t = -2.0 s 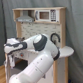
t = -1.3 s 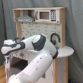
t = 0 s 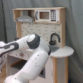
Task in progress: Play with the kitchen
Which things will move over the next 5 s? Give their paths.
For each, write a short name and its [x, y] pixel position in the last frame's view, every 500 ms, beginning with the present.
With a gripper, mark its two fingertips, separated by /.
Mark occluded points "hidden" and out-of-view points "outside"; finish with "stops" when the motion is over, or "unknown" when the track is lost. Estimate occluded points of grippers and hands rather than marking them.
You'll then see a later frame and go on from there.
white toy oven door with window: [2, 71] [1, 70] stops
white robot gripper: [1, 72]/[0, 71] outside outside outside outside [2, 66]/[1, 65] [2, 65]/[2, 64] [4, 63]/[3, 62] [6, 61]/[6, 60] [8, 60]/[8, 59] [10, 60]/[9, 59]

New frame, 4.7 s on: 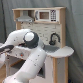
white robot gripper: [9, 60]/[8, 59] [10, 60]/[10, 59] [12, 60]/[12, 60] [14, 61]/[13, 61] [16, 62]/[15, 61] [17, 62]/[17, 61] [19, 62]/[18, 61] [20, 62]/[19, 61] [20, 62]/[20, 61] [22, 62]/[22, 61] [23, 60]/[22, 59]

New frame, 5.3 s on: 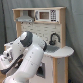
white robot gripper: [22, 59]/[22, 58] [21, 58]/[21, 57] [21, 58]/[20, 57] [24, 56]/[23, 55] [26, 55]/[25, 54] [26, 54]/[26, 53] [26, 54]/[25, 53] [26, 54]/[25, 53] [25, 53]/[24, 53] [24, 54]/[23, 53] [23, 54]/[22, 53]

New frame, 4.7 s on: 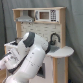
white robot gripper: [23, 54]/[23, 53] [23, 54]/[22, 53] [22, 54]/[21, 53] [21, 54]/[21, 54] [21, 54]/[20, 54] [22, 55]/[20, 54] [23, 55]/[20, 54] [23, 56]/[20, 55] [23, 56]/[20, 54] [22, 57]/[18, 54] [19, 57]/[13, 52]

